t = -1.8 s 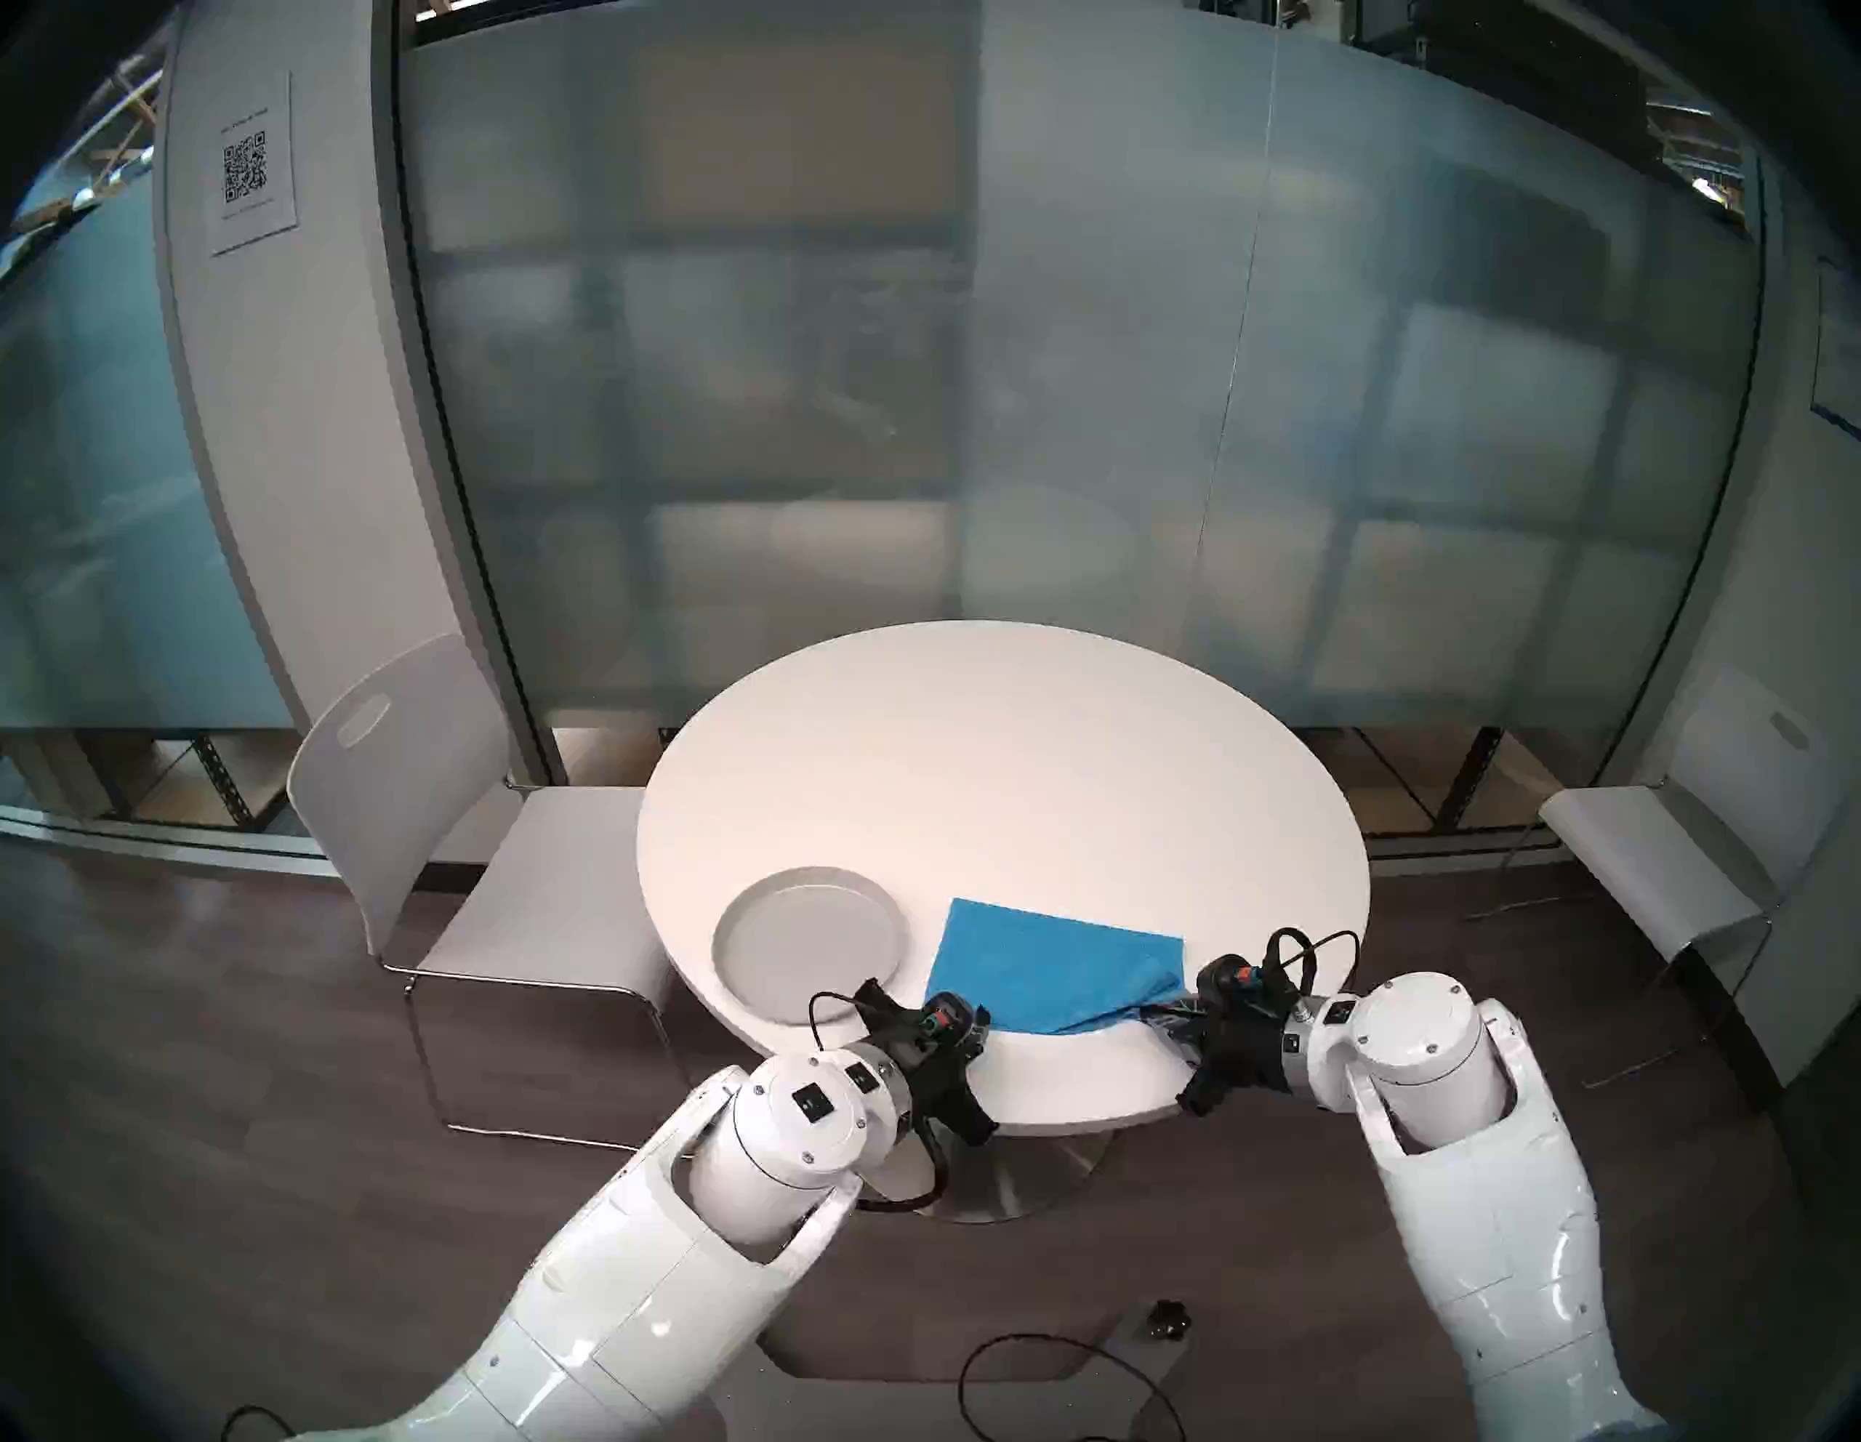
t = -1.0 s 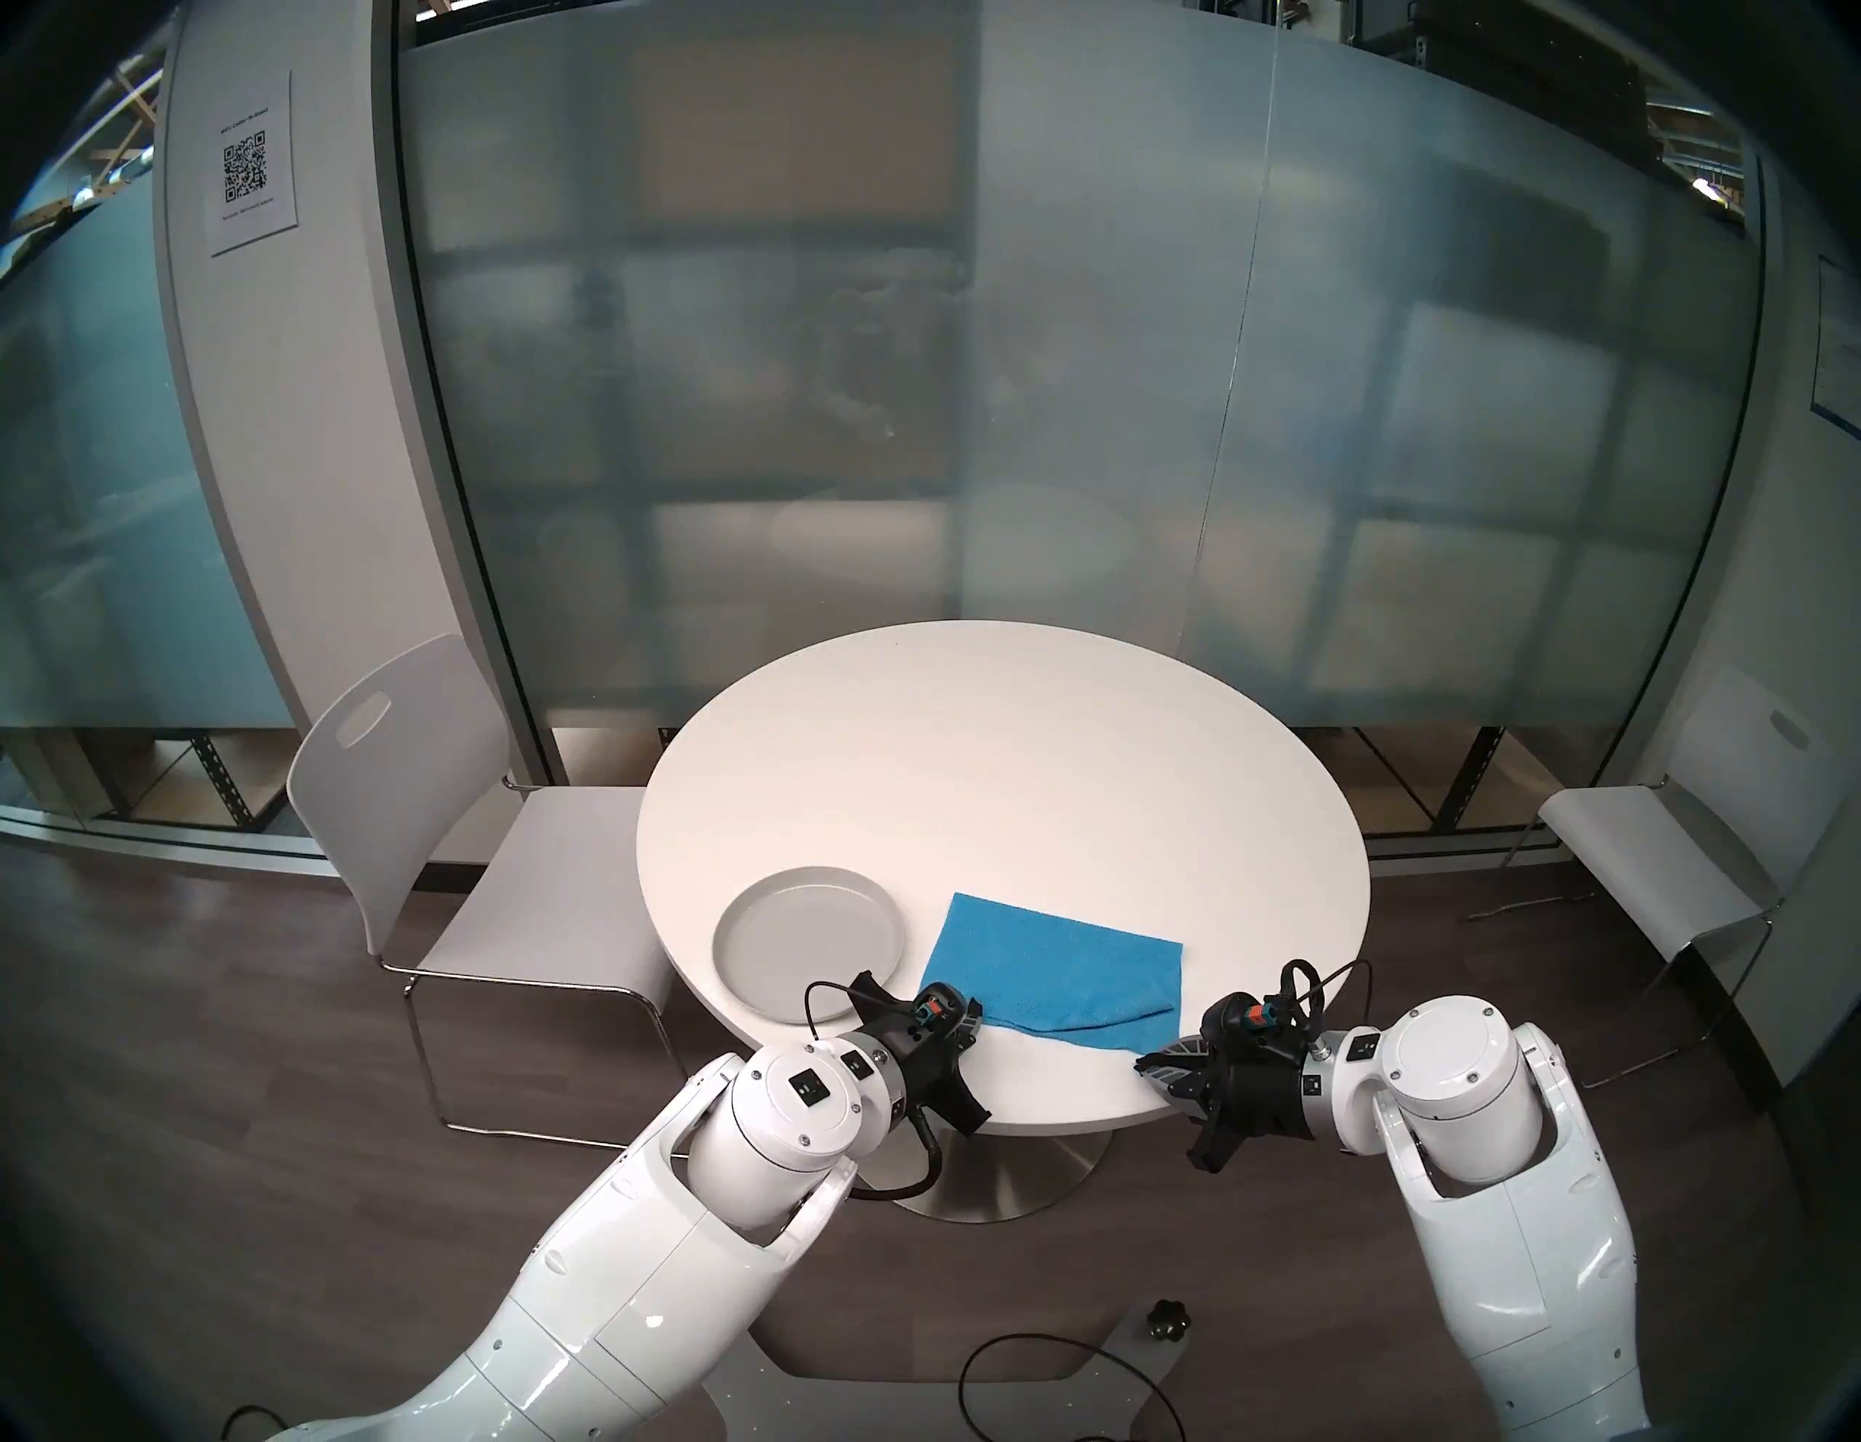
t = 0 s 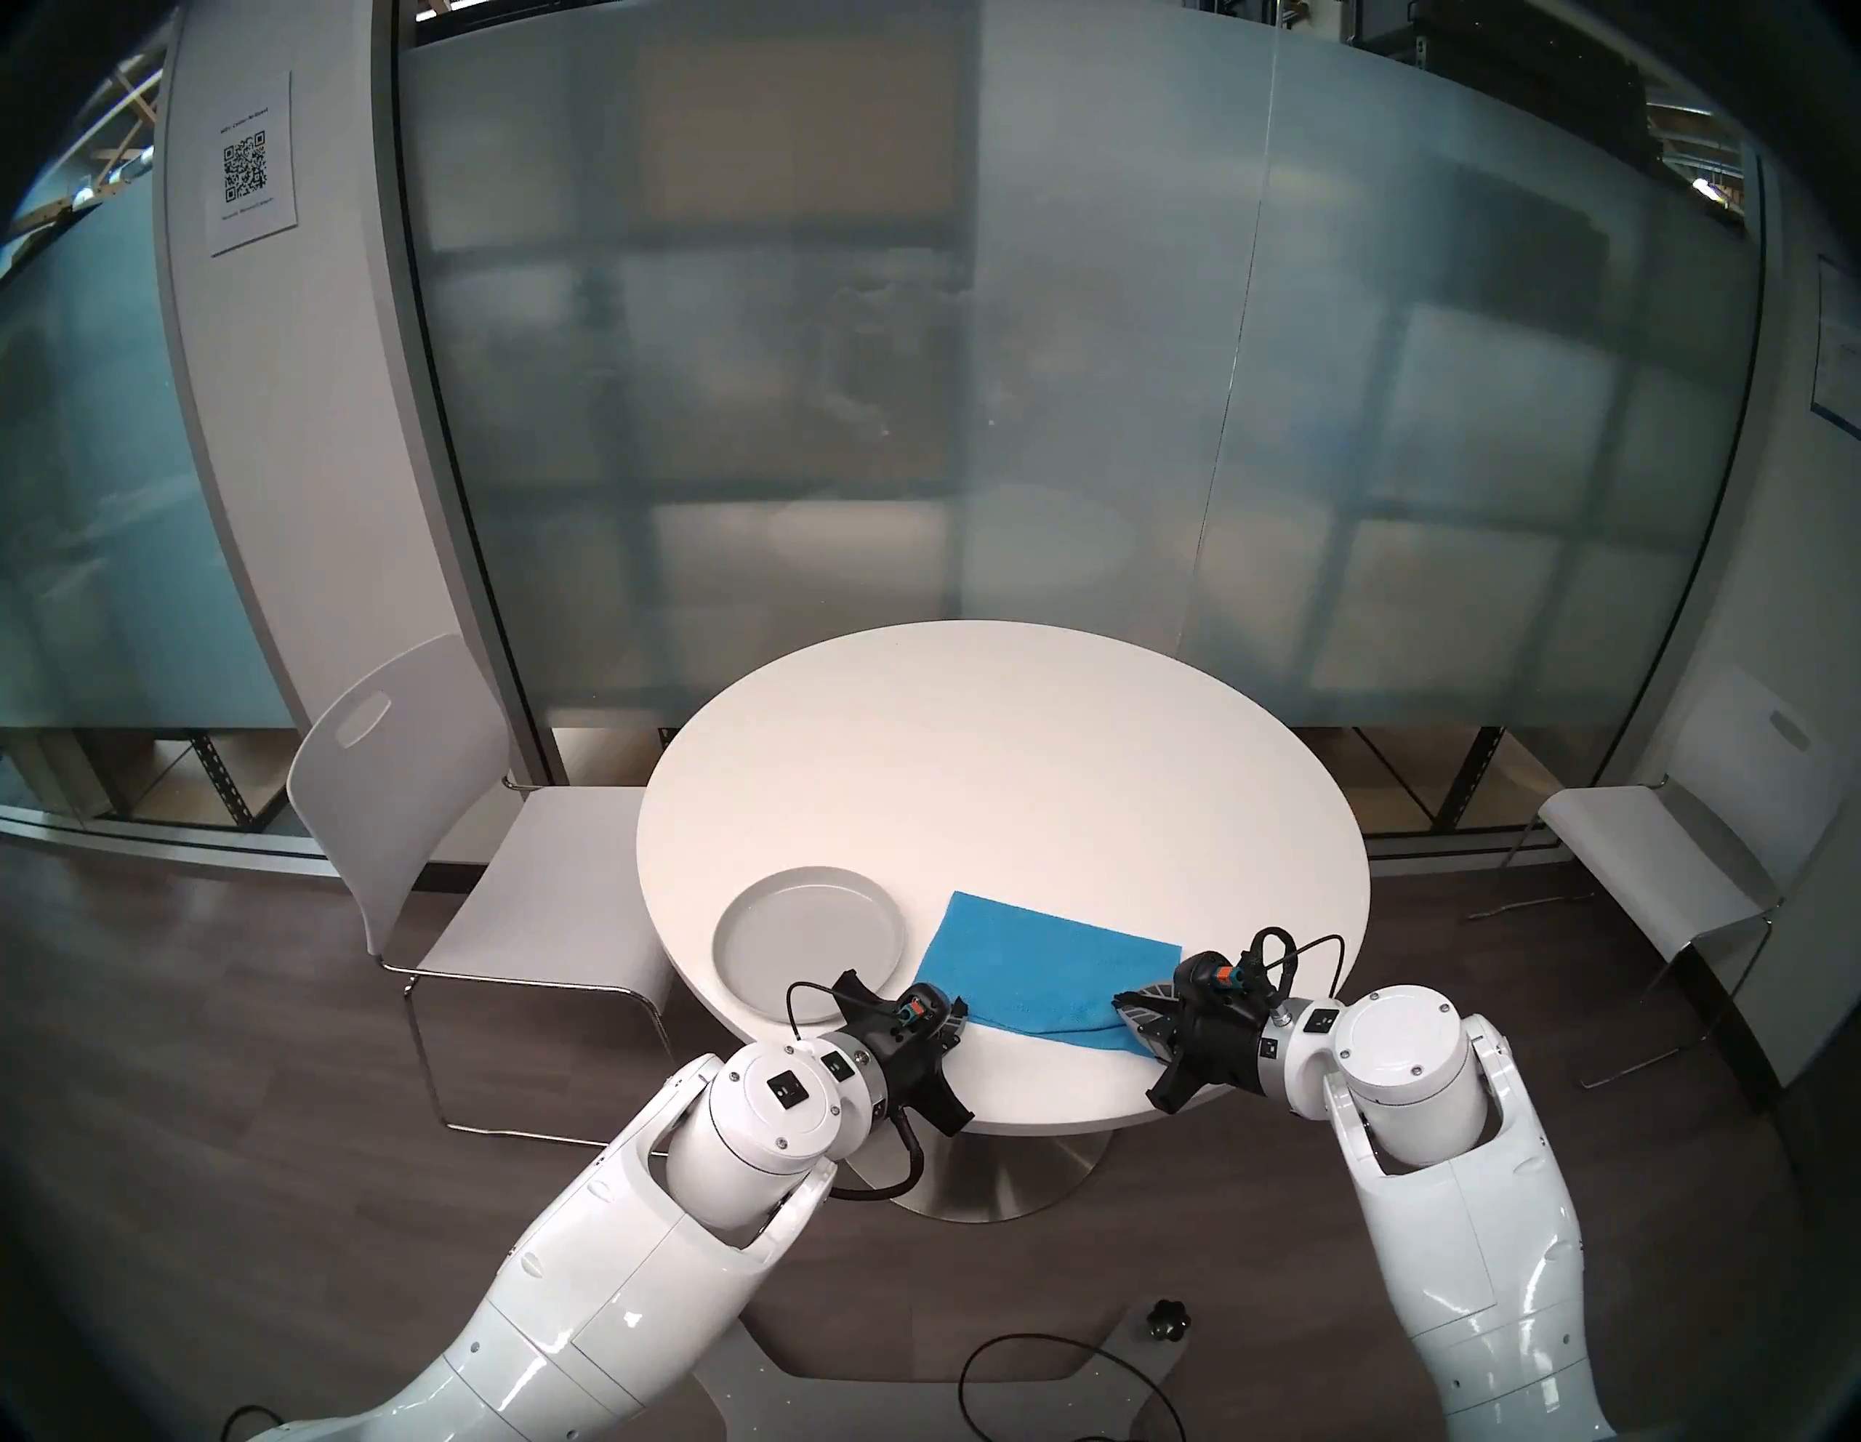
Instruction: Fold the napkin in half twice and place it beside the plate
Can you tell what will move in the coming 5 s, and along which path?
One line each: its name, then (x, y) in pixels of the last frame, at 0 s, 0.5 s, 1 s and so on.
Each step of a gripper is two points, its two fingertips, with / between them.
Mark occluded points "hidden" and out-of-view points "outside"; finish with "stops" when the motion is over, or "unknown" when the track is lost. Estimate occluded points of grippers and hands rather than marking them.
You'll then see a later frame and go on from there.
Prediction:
robot's left gripper: (964, 1006)/(966, 1008) (960, 998)/(962, 1000) (917, 979)/(919, 981) (906, 988)/(909, 989) (905, 973)/(910, 975) (900, 955)/(915, 960) (912, 947)/(935, 954) (915, 946)/(962, 958) (926, 940)/(970, 952) (915, 912)/(958, 924) (928, 918)/(971, 931)

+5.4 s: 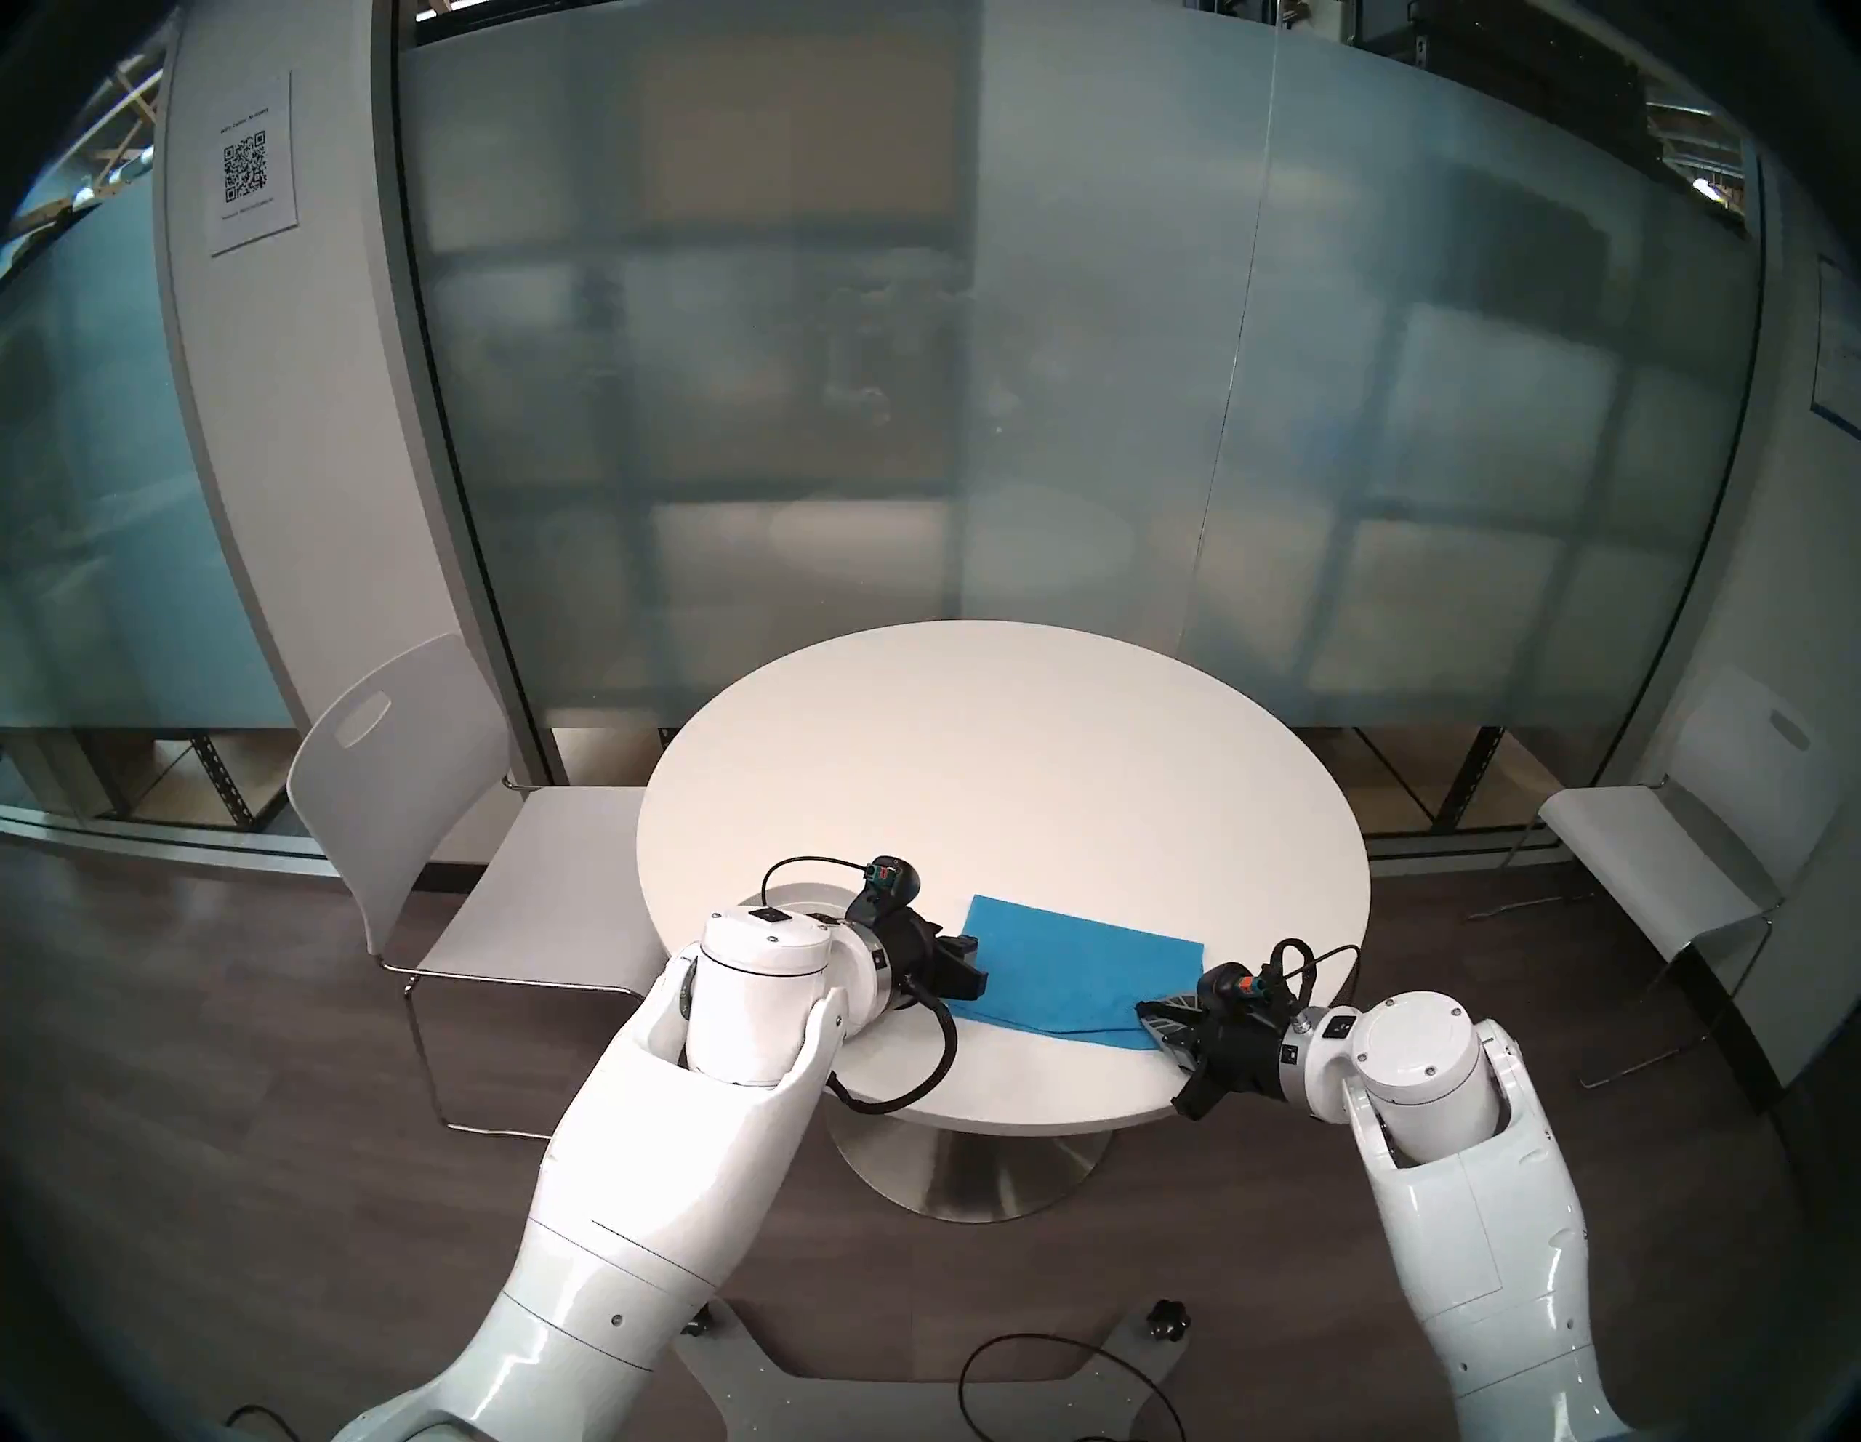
robot's left gripper: (939, 925)/(981, 939) (949, 961)/(990, 977) (943, 966)/(984, 983) (949, 966)/(990, 983) (956, 973)/(997, 990) (959, 970)/(998, 988) (974, 974)/(986, 980) (951, 946)/(959, 951) (946, 922)/(952, 924) stops
robot's right gripper: (1151, 1006)/(1138, 1023) (1162, 1014)/(1149, 1031) (1162, 1017)/(1149, 1035) (1159, 1018)/(1147, 1035) (1155, 1016)/(1143, 1034) (1153, 1015)/(1140, 1032) (1151, 1014)/(1138, 1032) (1120, 1011)/(1108, 1029) (1090, 1001)/(1078, 1019) stops

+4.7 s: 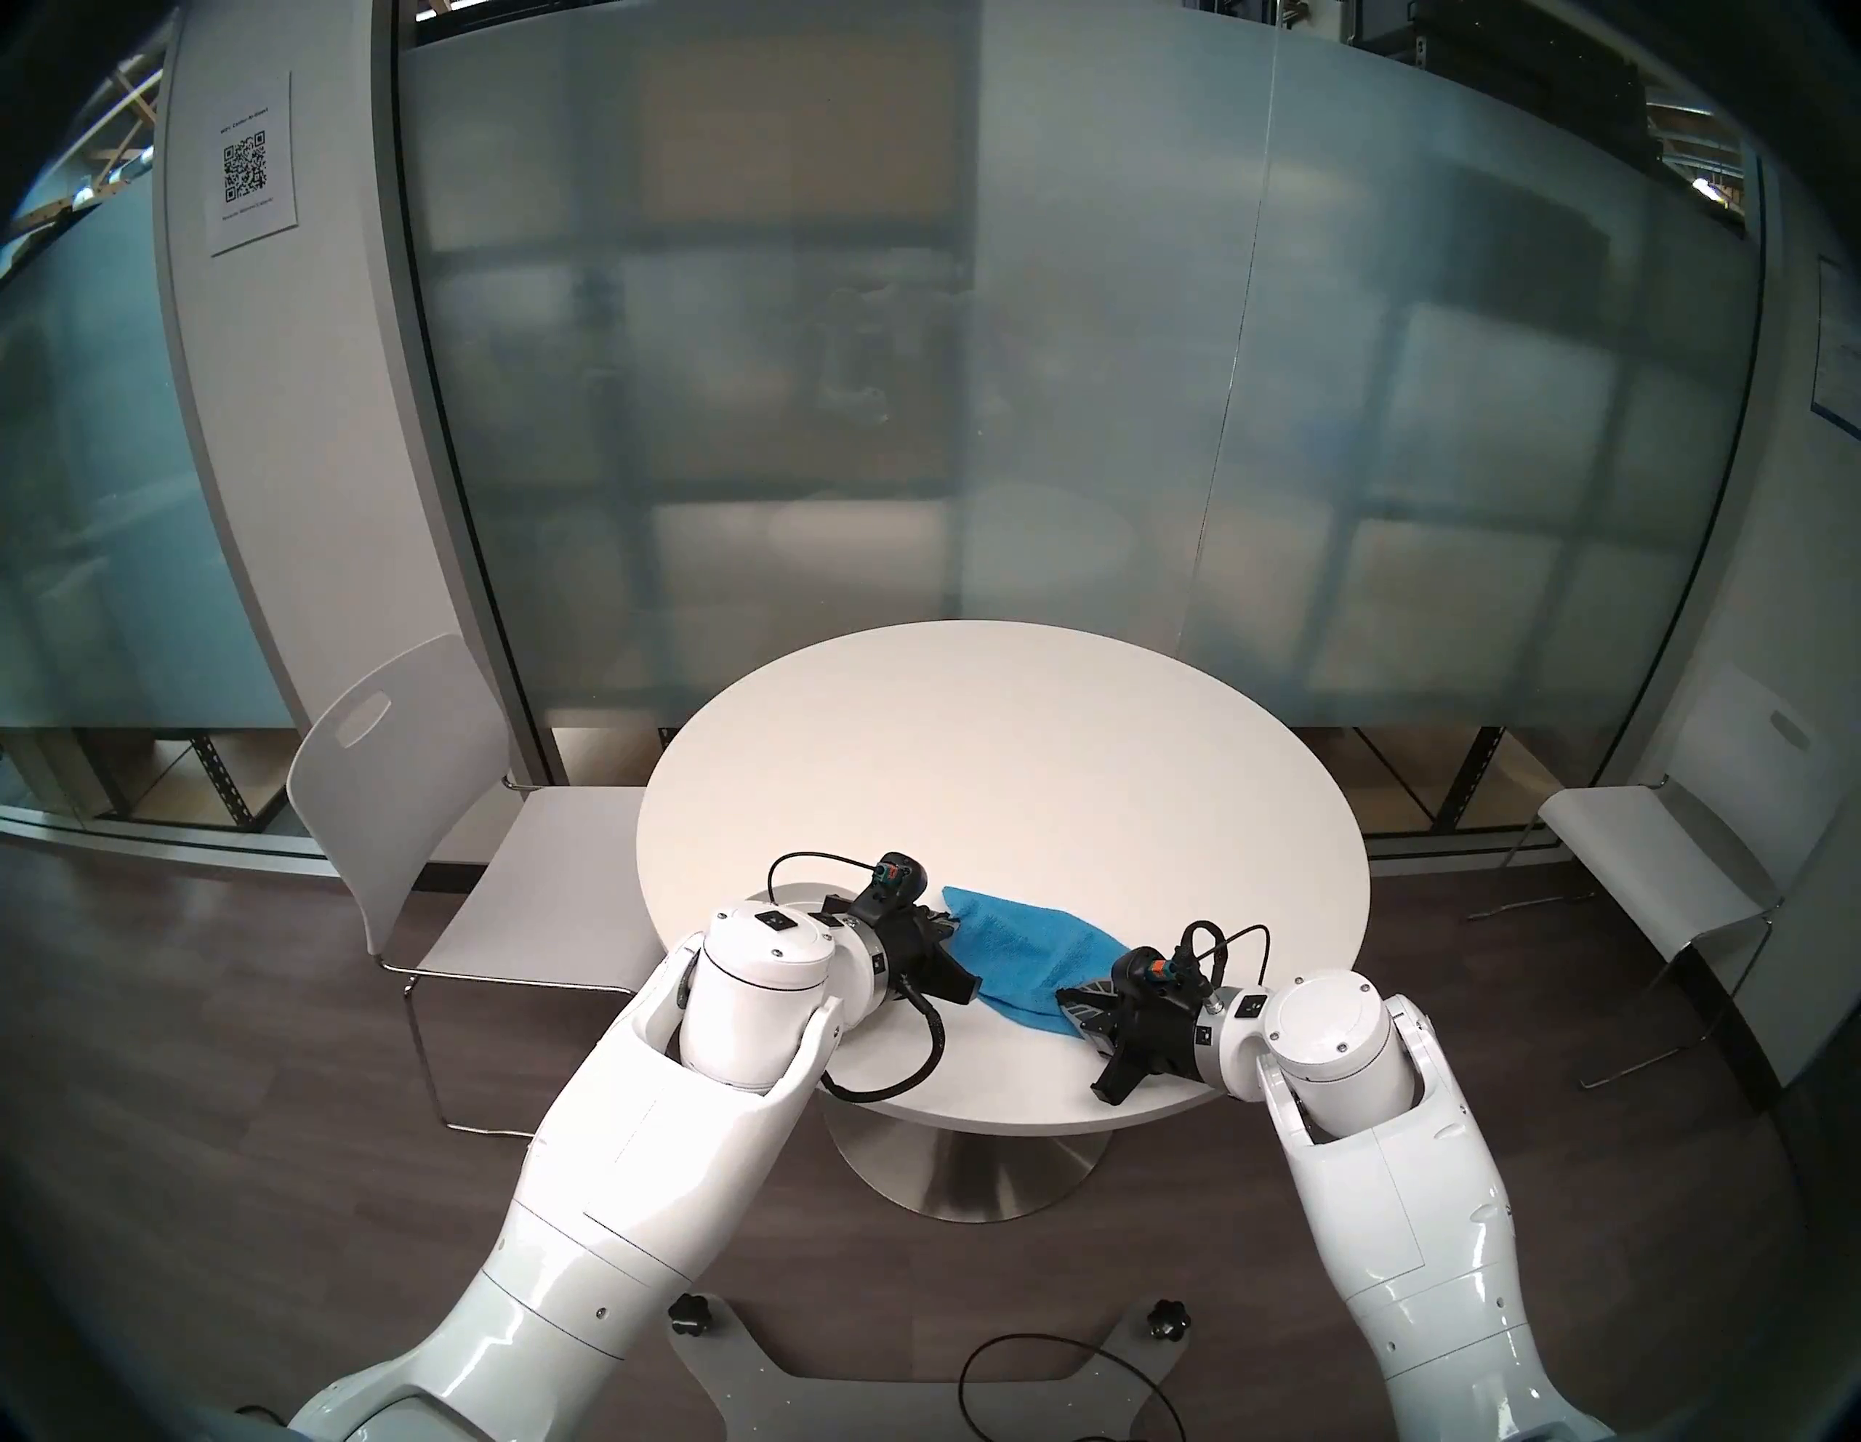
robot's left gripper: (954, 917)/(959, 920) (947, 923)/(951, 925) (944, 925)/(947, 927) (946, 924)/(949, 925) (945, 920)/(948, 921) (962, 926)/(965, 928) (942, 893)/(945, 895) (930, 886)/(933, 889) (910, 910)/(912, 912) (903, 905)/(905, 907) (938, 906)/(940, 909)
robot's right gripper: (1068, 993)/(1056, 1010) (1100, 1005)/(1083, 1032) (1131, 1005)/(1096, 1059) (1142, 1008)/(1105, 1064) (1181, 1011)/(1141, 1066) (1211, 1018)/(1168, 1073) (1217, 1016)/(1174, 1069) (1212, 1009)/(1169, 1062) (1208, 1006)/(1164, 1058) stops

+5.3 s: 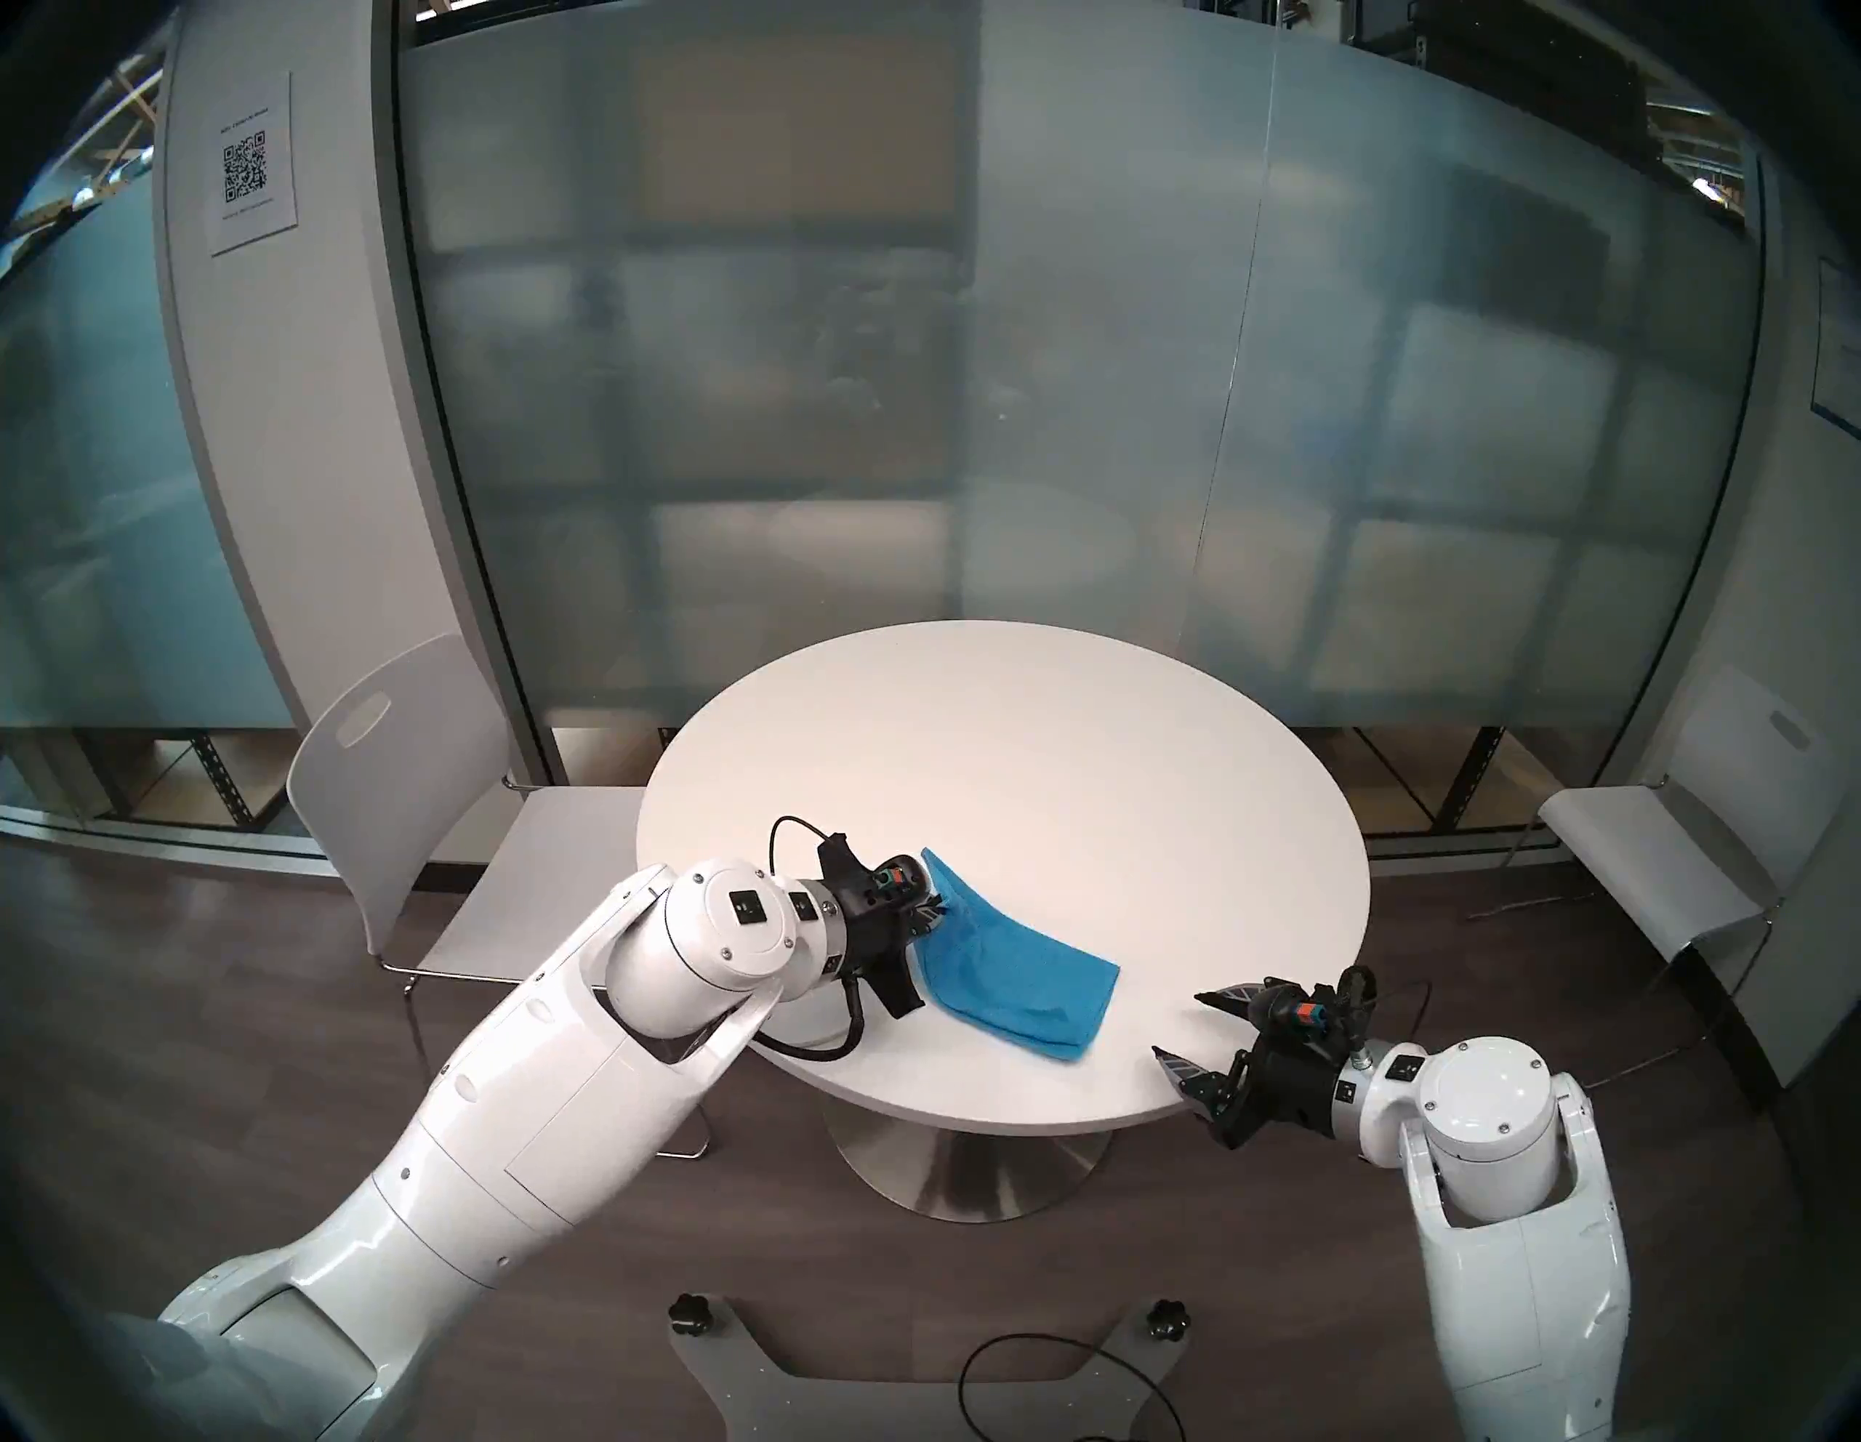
blue cloth napkin: (1012, 971) (1019, 981) (1026, 988) (1032, 988) (1039, 988) (1047, 988) (1050, 993) stops
robot's left gripper: (943, 904)/(944, 907) (958, 919)/(960, 922) (973, 945)/(974, 949) (997, 937)/(998, 940) (1012, 945)/(1014, 948) (1029, 960)/(1031, 963) (1041, 979)/(1043, 982) (1040, 998)/(1042, 1002) (1064, 1009)/(1065, 1012) (1076, 1033)/(1077, 1037) (1059, 1009)/(1063, 1017)
robot's right gripper: (1201, 998)/(1157, 1050) (1202, 997)/(1158, 1049) (1212, 1004)/(1167, 1056) (1222, 1015)/(1176, 1066) (1233, 1019)/(1186, 1070) (1243, 1020)/(1195, 1071) (1246, 1019)/(1199, 1070) (1254, 1019)/(1205, 1069) (1260, 1024)/(1211, 1072) stops

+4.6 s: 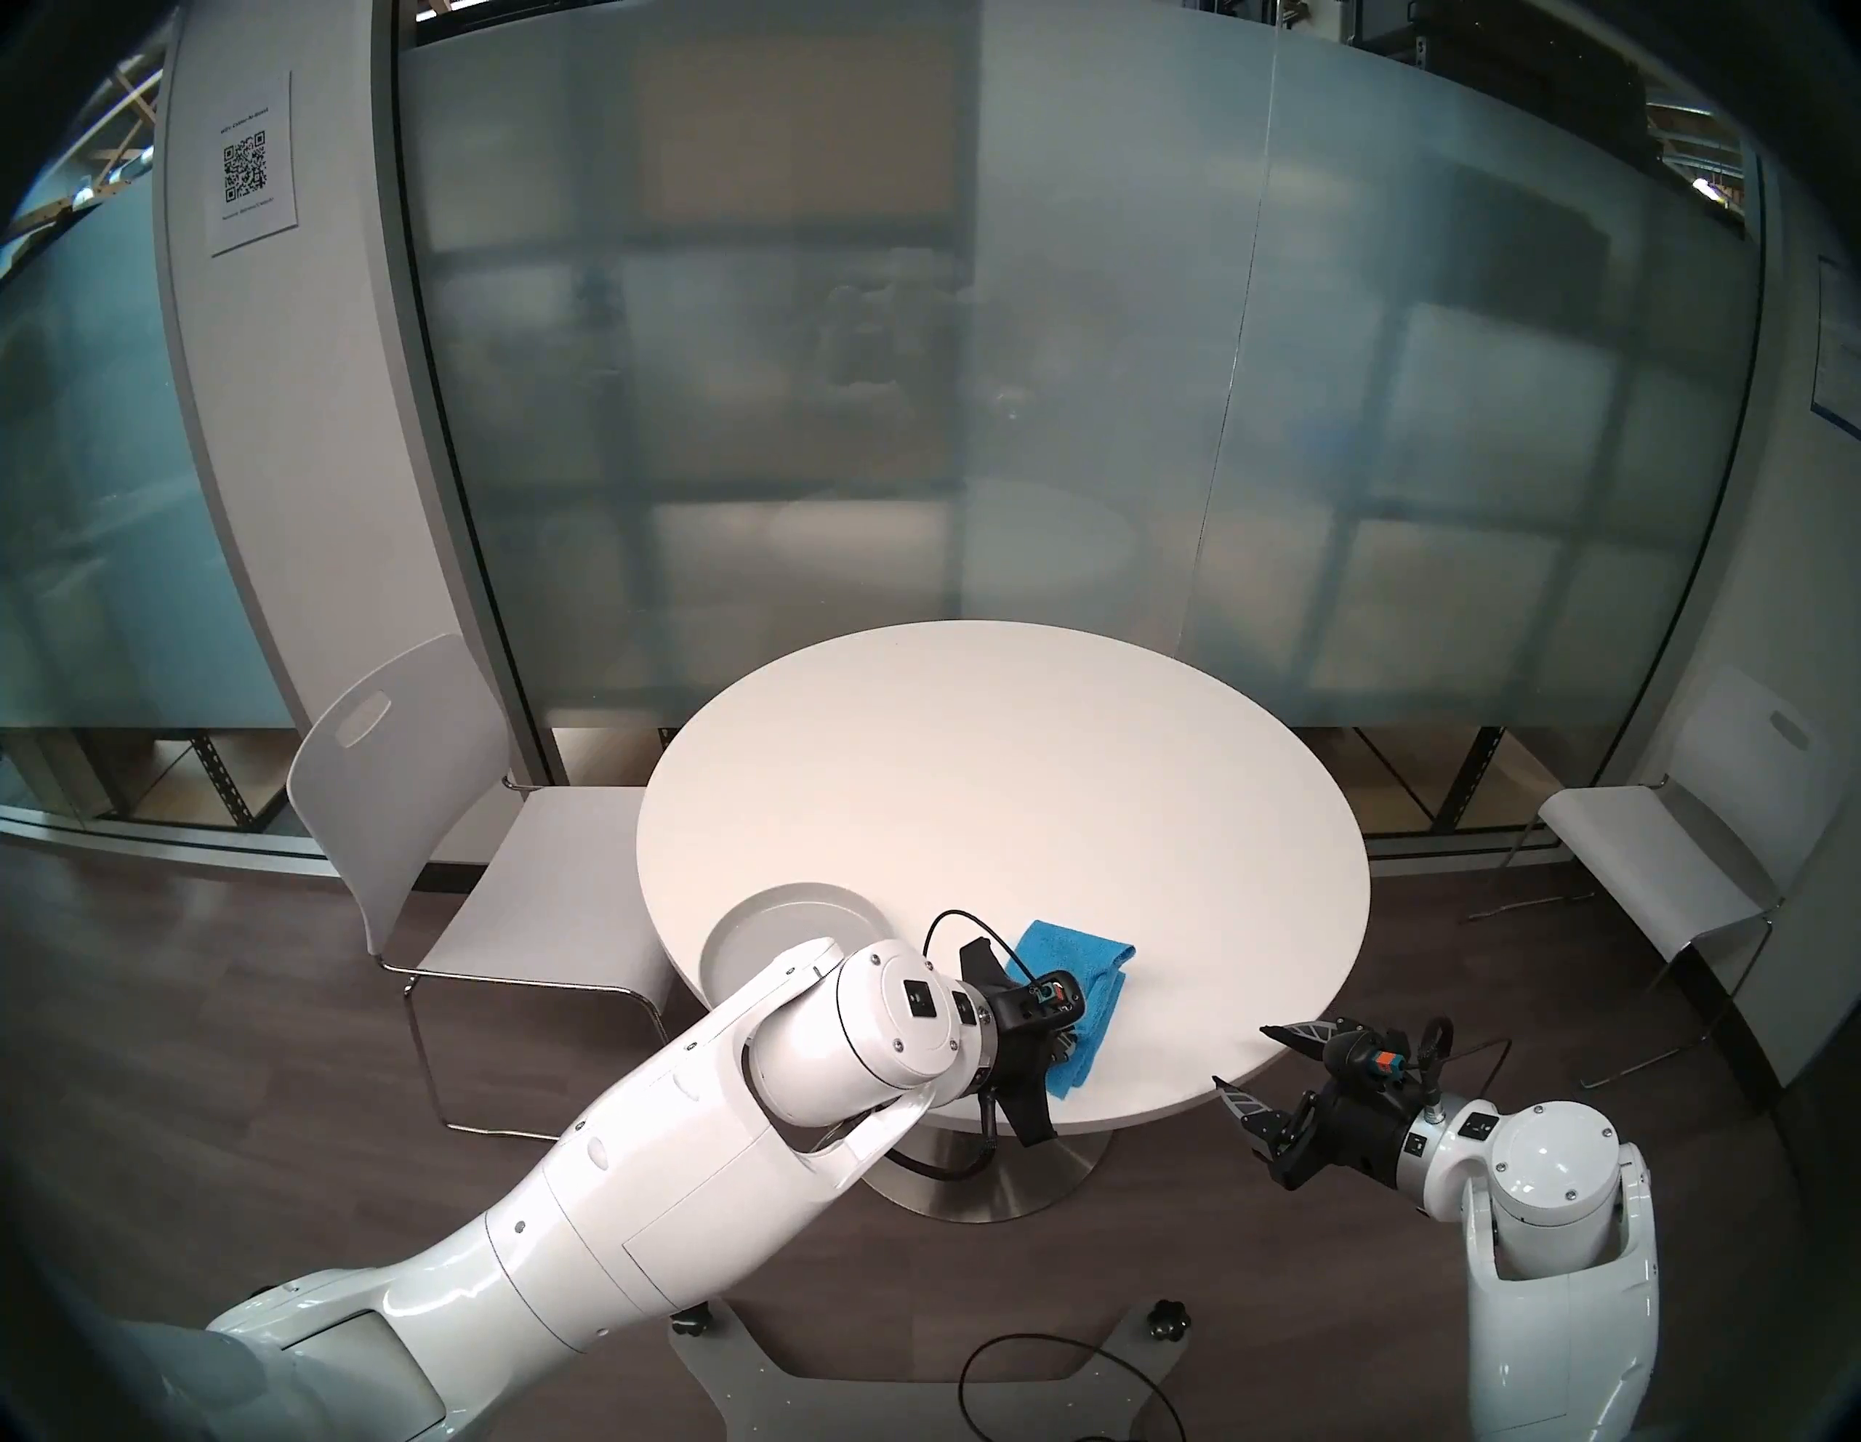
robot's left gripper: (1072, 1029)/(1074, 1033) (1059, 1006)/(1062, 1015) (1053, 1010)/(1059, 1025) (1043, 1004)/(1055, 1035) (1047, 990)/(1071, 1040) (1064, 987)/(1090, 1038) (1050, 938)/(1085, 998) (998, 864)/(1035, 904) (947, 835)/(989, 869) (880, 808)/(924, 832) (846, 820)/(880, 834)
robot's right gripper: (1265, 1031)/(1216, 1080) (1262, 1035)/(1213, 1084) (1258, 1035)/(1208, 1084) (1252, 1035)/(1203, 1084) (1251, 1033)/(1202, 1082) (1249, 1030)/(1200, 1080) (1249, 1026)/(1200, 1076) (1265, 993)/(1208, 1046) (1266, 965)/(1200, 1019) (1197, 953)/(1132, 1006) (1111, 988)/(1086, 1010)

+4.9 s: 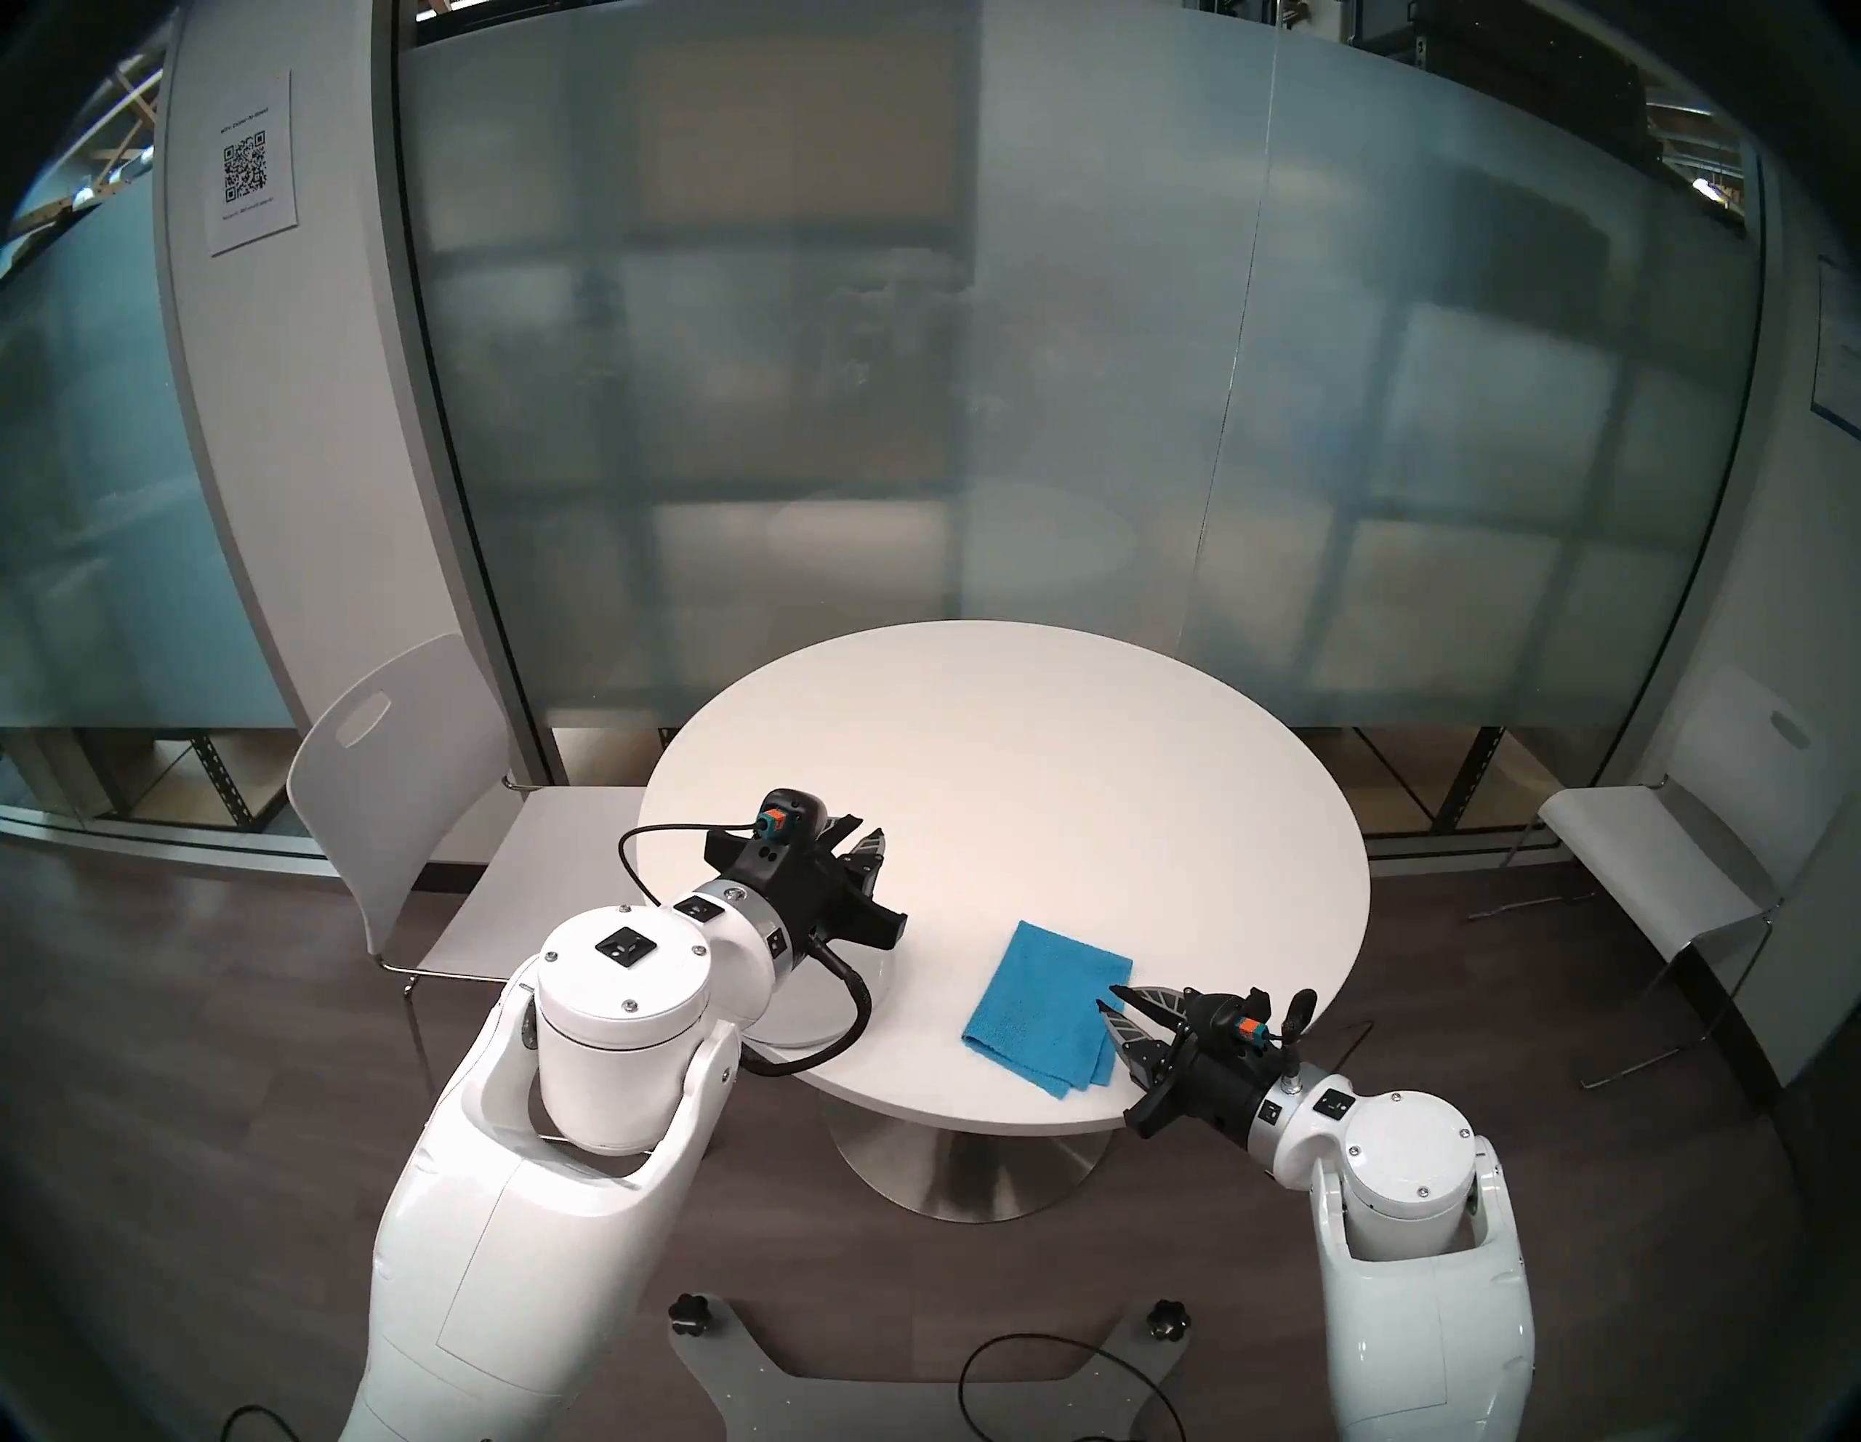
blue cloth napkin: (1053, 1009) (1053, 1009) (1053, 1009) (1053, 1009) (1056, 1009) (1088, 1009) stops
robot's left gripper: (853, 817)/(887, 831) (825, 830)/(859, 842) (822, 827)/(856, 840) (824, 826)/(858, 839) (823, 822)/(857, 835) (826, 819)/(860, 832) (831, 820)/(865, 833) (840, 830)/(873, 844) (846, 866)/(878, 883) (843, 900)/(872, 920) (866, 963)/(895, 987)
robot's right gripper: (1120, 987)/(1095, 1009) (1078, 988)/(1054, 1009) (1060, 977)/(1037, 998) (1060, 989)/(1036, 1014) (1068, 986)/(1043, 1012) (1103, 983)/(1075, 1010) (1114, 974)/(1084, 1002) (1115, 947)/(1083, 977) (1127, 944)/(1093, 974) (1135, 946)/(1101, 976) (1141, 942)/(1105, 972)

